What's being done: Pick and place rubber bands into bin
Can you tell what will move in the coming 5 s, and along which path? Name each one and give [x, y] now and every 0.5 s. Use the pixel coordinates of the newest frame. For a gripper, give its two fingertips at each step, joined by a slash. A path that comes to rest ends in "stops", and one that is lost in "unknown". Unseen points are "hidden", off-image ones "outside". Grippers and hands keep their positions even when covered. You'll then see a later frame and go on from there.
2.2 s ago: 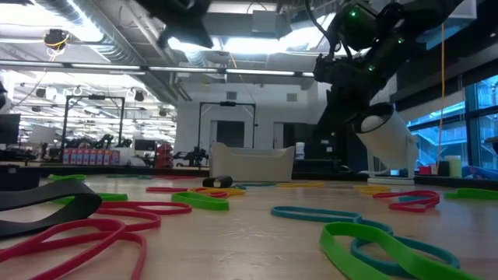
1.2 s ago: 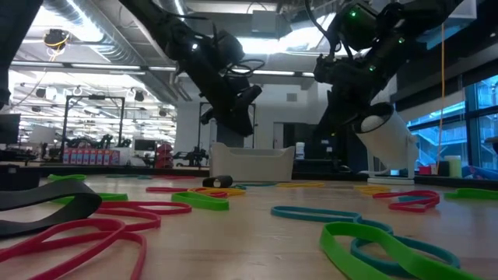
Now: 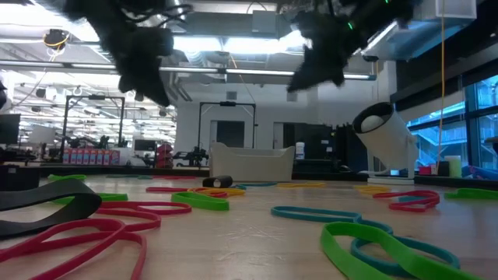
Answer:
small black cylinder: [218, 182] [218, 182] [218, 182] [218, 171] [223, 120] [242, 85] hidden hidden hidden hidden hidden
robot's left gripper: [167, 107]/[167, 107] [147, 81]/[147, 81] [133, 80]/[133, 80] [129, 80]/[129, 80] [129, 80]/[129, 80] [144, 78]/[144, 78] [153, 77]/[153, 76] [154, 85]/[154, 85] [151, 86]/[151, 86] [143, 82]/[143, 82] [136, 72]/[136, 71]
robot's right gripper: [287, 89]/[287, 89] [234, 85]/[235, 85] [210, 152]/[221, 155] [212, 188]/[223, 188] [223, 111]/[224, 111] [243, 95]/[243, 95] [248, 149]/[249, 149] [256, 154]/[261, 154] [256, 104]/[257, 104] [266, 93]/[266, 94] [319, 97]/[319, 98]

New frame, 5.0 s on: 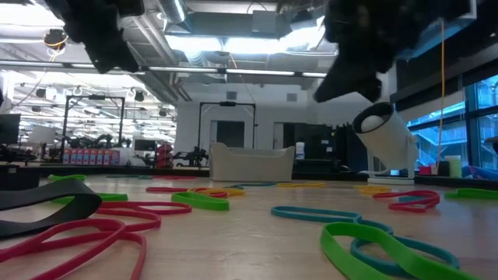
black block: [18, 179] [18, 179] [18, 179] [18, 179] [94, 145] [170, 111] [230, 83] hidden hidden hidden hidden
robot's left gripper: [136, 72]/[136, 71] [89, 104]/[89, 104] [15, 149]/[22, 149] [4, 195]/[17, 201] [71, 161]/[71, 161] [186, 94]/[187, 94] [242, 101]/[242, 101] [248, 149]/[248, 149] [244, 156]/[247, 156] [239, 105]/[242, 104] [207, 110]/[207, 110]
robot's right gripper: [319, 97]/[319, 98] [371, 96]/[371, 97] [396, 104]/[396, 105] [406, 103]/[405, 104] [422, 102]/[421, 103] [407, 104]/[406, 105] [363, 109]/[363, 110] [342, 111]/[343, 111] stops

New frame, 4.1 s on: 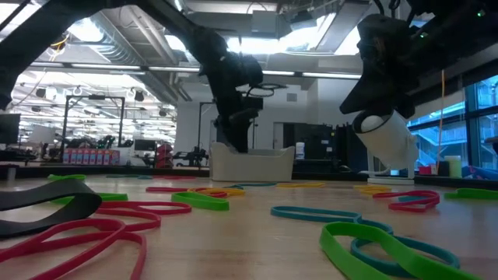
red rubber band: [171, 190] [171, 190] [171, 190] [171, 190] [171, 190] [171, 190] [186, 177] [207, 157] [242, 119] [275, 95] [274, 88]
red rubber band: [207, 193] [207, 193] [207, 193] [207, 193] [207, 193] [207, 193] [209, 191] [215, 183] [244, 159] [277, 139] [289, 129]
yellow rubber band: [219, 191] [219, 191] [219, 191] [219, 191] [219, 191] [219, 191] [221, 191] [226, 189] [239, 181] [267, 168] [293, 158]
robot's left gripper: [242, 151]/[246, 152] [237, 94]/[239, 93] [198, 114]/[198, 114] [148, 110]/[148, 110] [116, 100]/[115, 100] [104, 96]/[104, 96] [102, 95]/[101, 95] [100, 95]/[100, 94] [108, 95]/[108, 95] [132, 91]/[132, 91] [145, 92]/[145, 92]
robot's right gripper: [340, 110]/[341, 111] [340, 110]/[341, 111] [339, 108]/[339, 109] [305, 74]/[305, 74] [203, 97]/[208, 99] [168, 172]/[183, 171] [191, 197]/[192, 197] [212, 136]/[212, 136] [255, 101]/[255, 101] [288, 70]/[288, 70] [275, 61]/[275, 61]

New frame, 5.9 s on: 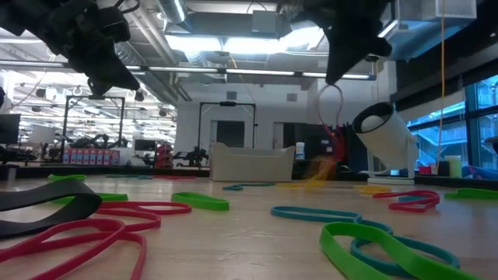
red rubber band: [330, 108] [279, 113] [300, 171] [289, 190] stops
red rubber band: [336, 145] [294, 166] [293, 186] stops
yellow rubber band: [317, 174] [327, 192] [321, 192] stops
red rubber band: [142, 208] [142, 208] [142, 208] [142, 208] [142, 208] [142, 208] [142, 208] [143, 208] [145, 208] [147, 208] [153, 184]
red rubber band: [122, 219] [122, 219] [122, 219] [122, 219] [122, 219] [122, 219] [122, 219] [122, 219] [122, 220] [122, 220] [137, 207]
robot's left gripper: [139, 88]/[139, 88] [136, 87]/[136, 87] [137, 87]/[137, 87] [138, 87]/[138, 87] [135, 86]/[135, 86] [161, 65]/[161, 65] [182, 113]/[182, 113] [144, 204]/[142, 207] [139, 206]/[139, 207] [155, 180]/[155, 181] [134, 227]/[133, 229]
robot's right gripper: [330, 84]/[330, 84] [273, 77]/[273, 78] [295, 115]/[297, 117] [304, 122]/[314, 130] [331, 129]/[338, 137] [383, 145]/[383, 145] [435, 122]/[434, 123] [434, 104]/[434, 105] stops

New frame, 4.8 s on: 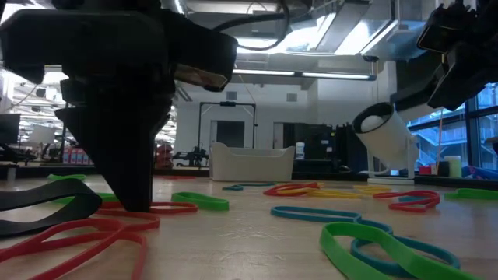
red rubber band: [148, 208] [161, 147] [216, 88] [246, 97] [249, 141] hidden hidden hidden hidden hidden hidden
red rubber band: [122, 220] [159, 187] [172, 177] stops
yellow rubber band: [372, 189] [372, 189] [372, 189] [372, 189] [372, 189] [371, 187] [369, 185] [368, 185] [347, 158] [300, 132] [247, 117]
robot's left gripper: [134, 226]/[130, 234] [174, 138]/[174, 138] [225, 57]/[225, 57] [255, 92]/[255, 92] [250, 146]/[250, 146] [250, 150]/[250, 151] [243, 102]/[246, 101] [200, 77]/[201, 76] [148, 89]/[148, 89] [121, 96]/[121, 96] [113, 106]/[113, 106]
robot's right gripper: [434, 104]/[433, 105] [429, 99]/[428, 100] [400, 92]/[399, 93] [357, 118]/[359, 124] [360, 178]/[371, 180] [372, 199]/[381, 198] [375, 199]/[376, 199] [371, 197]/[371, 197] [361, 179]/[361, 179] [275, 79]/[275, 79] [243, 125]/[244, 125]

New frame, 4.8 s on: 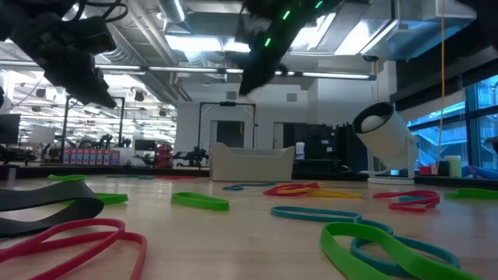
teal rubber band: [129, 177] [129, 177] [129, 177] [129, 177] [129, 177] [129, 177] [131, 176] [146, 150] [171, 107] [213, 91] [242, 130]
robot's left gripper: [114, 107]/[114, 107] [111, 104]/[111, 104] [123, 98]/[123, 98] [152, 78]/[152, 75] [128, 130]/[139, 128] [117, 169]/[126, 171] [122, 180]/[123, 180] [123, 157]/[123, 157] [153, 96]/[153, 96] [219, 68]/[219, 68] [249, 130]/[249, 130]
robot's right gripper: [241, 96]/[242, 96] [251, 148]/[256, 148] [263, 100]/[269, 102] [301, 97]/[304, 99] [331, 127]/[334, 131] [329, 126]/[332, 130] [329, 125]/[331, 129] [329, 126]/[331, 129] [328, 124]/[329, 127] [318, 117]/[320, 120] [325, 121]/[325, 124]

